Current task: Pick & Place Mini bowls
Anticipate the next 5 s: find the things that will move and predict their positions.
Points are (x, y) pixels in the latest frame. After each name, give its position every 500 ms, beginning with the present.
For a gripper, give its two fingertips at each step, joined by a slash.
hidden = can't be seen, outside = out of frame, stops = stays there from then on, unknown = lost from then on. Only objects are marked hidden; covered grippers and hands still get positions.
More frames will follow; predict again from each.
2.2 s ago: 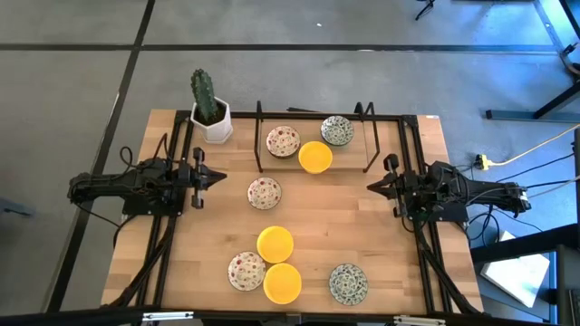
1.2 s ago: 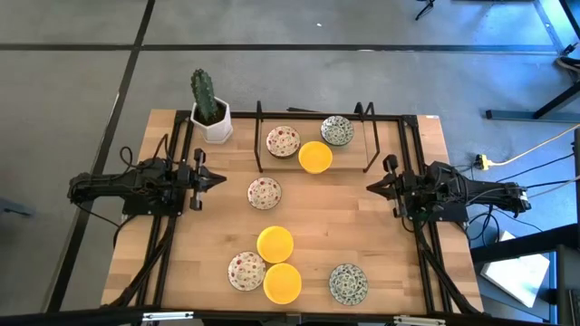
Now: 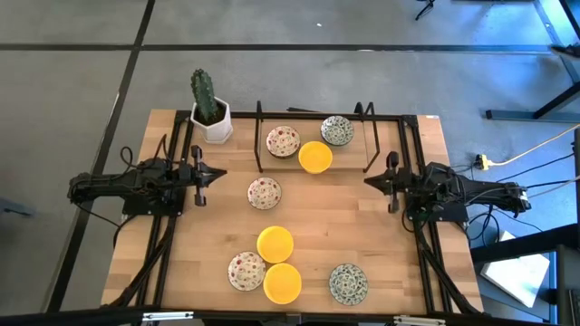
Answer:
robot's right gripper: (364, 181)/(364, 180) (368, 186)/(368, 185) (343, 201)/(343, 198) (303, 232)/(300, 220) (294, 241)/(290, 227) (295, 243)/(291, 229) (295, 244)/(291, 231) (318, 259)/(312, 247) (343, 233)/(341, 225) stops

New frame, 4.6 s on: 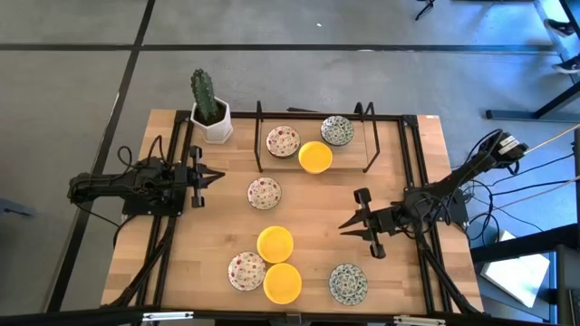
robot's right gripper: (342, 233)/(340, 228) (341, 233)/(340, 228) (349, 227)/(348, 224) (358, 211)/(358, 211) stops

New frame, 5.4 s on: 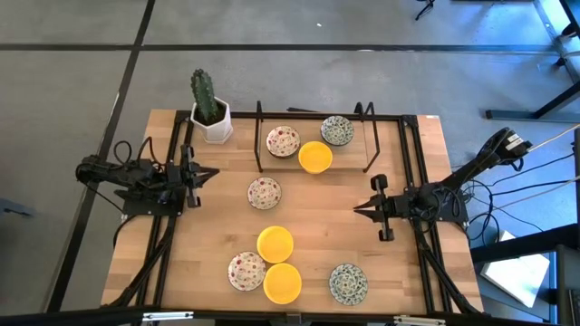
yellow mini bowl: (275, 244) (275, 244) (275, 244) (275, 244) (275, 244) (275, 244) (275, 244) (275, 244) (276, 244) (280, 244) (289, 226)
robot's right gripper: (356, 211)/(355, 209) (354, 209)/(354, 207) (354, 209)/(354, 207) (353, 210)/(353, 208) (350, 212)/(350, 210) (310, 237)/(309, 230) (284, 236)/(285, 222) (281, 236)/(281, 223) (280, 237)/(281, 224) (282, 236)/(282, 226) (282, 223)/(282, 222)

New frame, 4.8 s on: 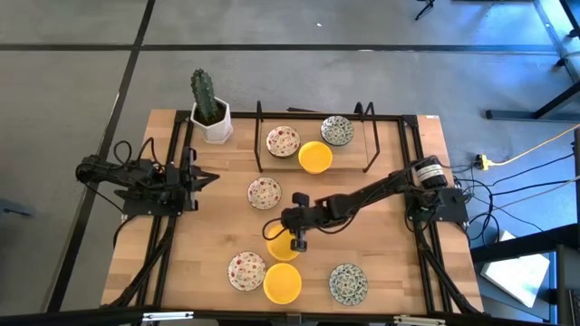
yellow mini bowl: (284, 243) (296, 202) (307, 168) (312, 163) (314, 161) stops
robot's right gripper: (281, 227)/(281, 226) (286, 205)/(286, 205) (311, 145)/(311, 145) (316, 140)/(316, 140) (316, 139)/(316, 139) (324, 136)/(324, 136) (318, 141)/(319, 139) (316, 138)/(320, 132) (329, 171)/(328, 169) (363, 212)/(363, 212) (356, 207)/(356, 206)

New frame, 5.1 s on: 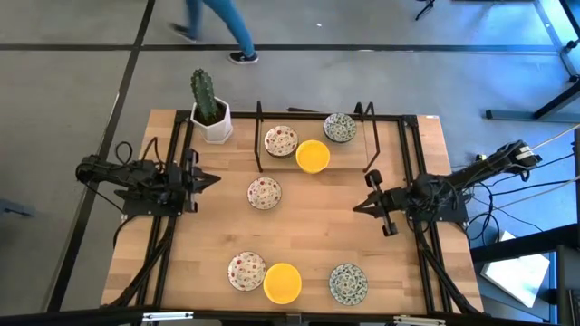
robot's left gripper: (221, 178)/(221, 178) (223, 196)/(223, 197) (223, 208)/(223, 208) (221, 192)/(221, 192) (225, 176)/(225, 176) (228, 186)/(228, 186) (216, 180)/(216, 180) (221, 191)/(221, 191) (222, 191)/(222, 191) (221, 192)/(221, 193) (218, 201)/(218, 201)
robot's right gripper: (355, 208)/(355, 207) (353, 208)/(352, 207) (347, 200)/(347, 200) (338, 234)/(338, 234) (326, 219)/(326, 219) (325, 220)/(325, 220) (354, 204)/(354, 204) (355, 205)/(355, 205) (364, 201)/(364, 201) (371, 197)/(371, 197) (369, 200)/(369, 199)

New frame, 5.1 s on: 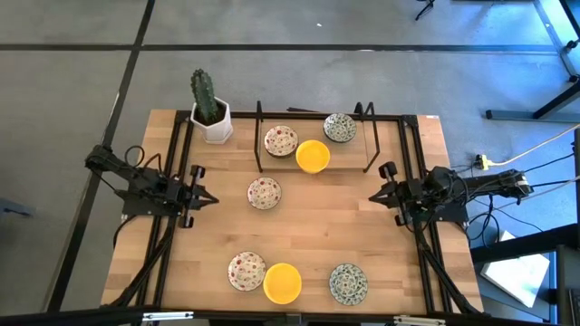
green patterned mini bowl: (348, 284) (348, 284) (348, 284) (348, 284) (348, 284) (348, 284) (349, 284) (350, 283) (339, 275) (321, 162) (330, 131)
robot's left gripper: (218, 201)/(218, 201) (213, 198)/(213, 198) (215, 197)/(215, 198) (216, 196)/(216, 197) (216, 197)/(216, 197) (217, 197)/(217, 198) (217, 198)/(217, 198) (217, 198)/(217, 198) (217, 198)/(217, 198) (219, 188)/(219, 188) (220, 183)/(220, 183)
robot's right gripper: (369, 200)/(369, 199) (376, 208)/(376, 207) (353, 245)/(353, 244) (345, 276)/(342, 270) (344, 283)/(337, 268) (345, 275)/(341, 259) (345, 270)/(342, 258) (340, 267)/(340, 266) (330, 258)/(330, 257) (325, 147)/(325, 146) (339, 101)/(339, 101)

